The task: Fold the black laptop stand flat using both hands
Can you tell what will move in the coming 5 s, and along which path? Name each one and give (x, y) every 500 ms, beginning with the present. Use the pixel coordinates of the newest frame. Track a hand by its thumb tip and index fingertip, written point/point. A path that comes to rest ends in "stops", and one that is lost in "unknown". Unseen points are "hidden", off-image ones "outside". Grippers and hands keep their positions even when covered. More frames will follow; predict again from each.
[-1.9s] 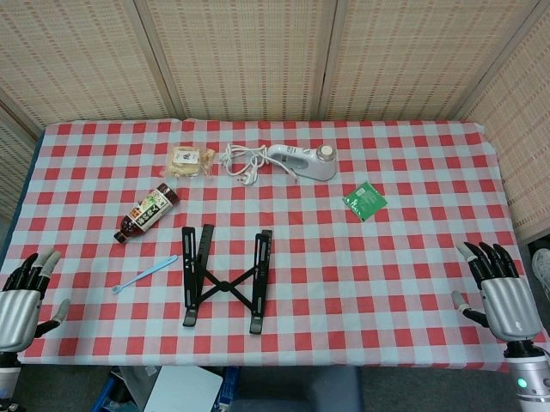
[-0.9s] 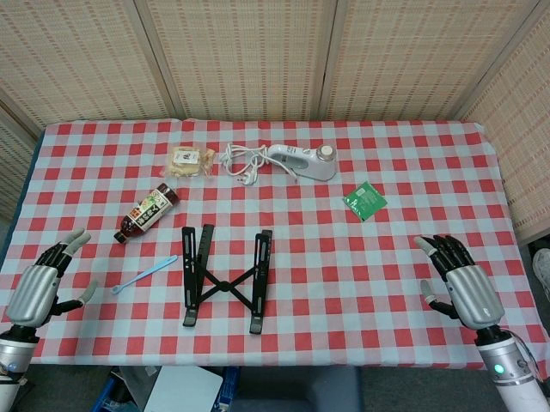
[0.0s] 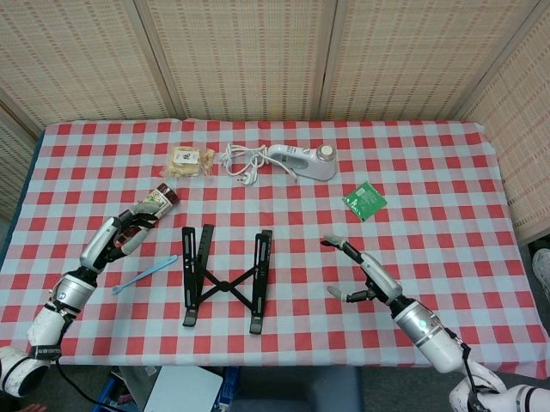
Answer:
left robot hand: (146, 230)/(159, 207) (165, 227)/(182, 211) (174, 219)/(196, 209) (184, 225)/(207, 219) (176, 242)/(209, 241) (164, 279)/(204, 276) (162, 301)/(204, 297) (166, 305)/(206, 300) (166, 305)/(206, 300) (168, 300)/(198, 282) (169, 311)/(191, 269)
right robot hand: (328, 288)/(324, 238) (293, 286)/(289, 233) (277, 280)/(273, 229) (264, 278)/(260, 229) (260, 295)/(250, 245) (263, 318)/(245, 265) (261, 327)/(241, 274) (257, 333)/(237, 283) (260, 341)/(242, 295) (264, 337)/(246, 292) (268, 328)/(250, 281)

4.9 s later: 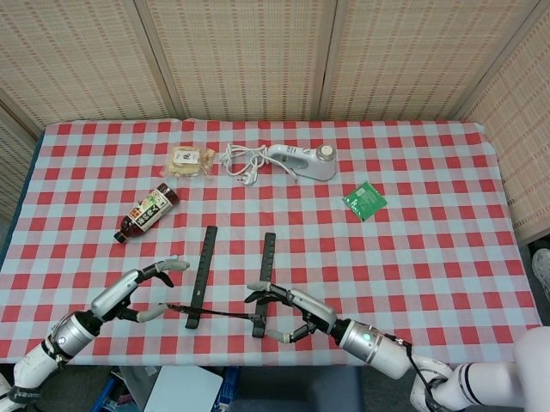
left robot hand: (166, 306)/(188, 265) (184, 331)/(203, 285) (192, 320)/(207, 278) (190, 314)/(205, 275) (192, 314)/(208, 276) (192, 314)/(207, 275) (192, 314)/(205, 280) stops
right robot hand: (266, 332)/(247, 287) (278, 310)/(259, 259) (284, 300)/(266, 251) (285, 299)/(269, 251) (287, 299)/(271, 252) (287, 300)/(271, 253) (288, 307)/(271, 262) (284, 322)/(274, 298) (273, 327)/(263, 311) (262, 321)/(262, 310) (263, 318)/(266, 311)

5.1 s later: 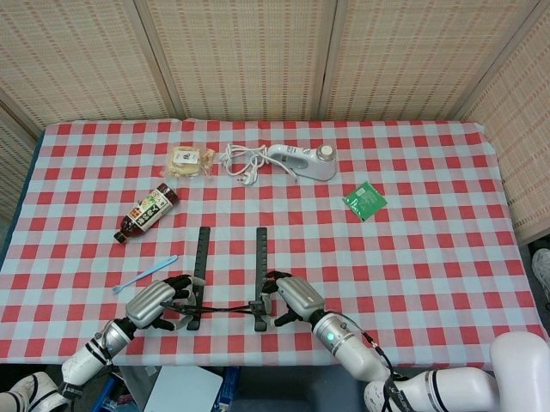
left robot hand: (192, 317)/(205, 283) (192, 317)/(205, 284) (191, 317)/(205, 284) (191, 317)/(204, 284) (191, 317)/(204, 284) (185, 317)/(199, 277) (163, 310)/(178, 265) (150, 298)/(163, 253) (154, 281)/(172, 239) (176, 266)/(200, 232) (186, 264)/(211, 231)
right robot hand: (263, 318)/(267, 311) (267, 321)/(266, 306) (262, 320)/(260, 305) (262, 317)/(260, 306) (262, 315)/(260, 306) (260, 321)/(247, 275) (250, 314)/(239, 251) (253, 281)/(247, 218) (264, 274)/(248, 217) (271, 294)/(229, 260) (267, 302)/(220, 273)

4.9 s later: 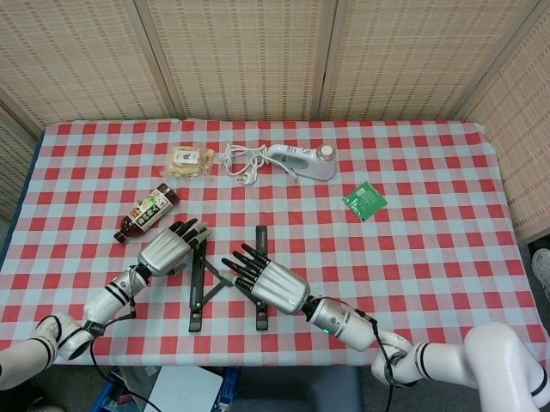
left robot hand: (186, 264)/(211, 231) (188, 263)/(214, 230) (191, 262)/(218, 230) (191, 262)/(218, 231) (192, 263)/(219, 233) (193, 264)/(220, 233) (196, 265)/(222, 234) (202, 268)/(228, 236) (211, 273)/(237, 241) (197, 269)/(220, 233) (173, 261)/(191, 223)
right robot hand: (267, 302)/(220, 272) (267, 301)/(218, 274) (267, 301)/(217, 277) (267, 302)/(218, 280) (268, 300)/(223, 277) (268, 301)/(221, 279) (266, 302)/(219, 281) (259, 302)/(213, 281) (251, 302)/(205, 282) (249, 303)/(204, 285) (250, 304)/(207, 294)

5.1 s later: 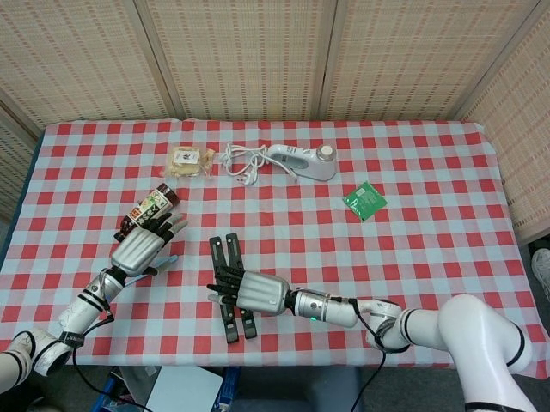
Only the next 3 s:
left robot hand: (169, 259)/(187, 222) (162, 264)/(179, 222) (160, 264)/(174, 222) (162, 264)/(176, 223) (160, 261)/(174, 219) (143, 255)/(152, 211) (112, 262)/(112, 216)
right robot hand: (250, 305)/(208, 297) (251, 305)/(200, 303) (248, 305)/(205, 304) (249, 305)/(214, 306) (248, 303)/(203, 300) (252, 273)/(222, 262) (341, 260)/(318, 227)

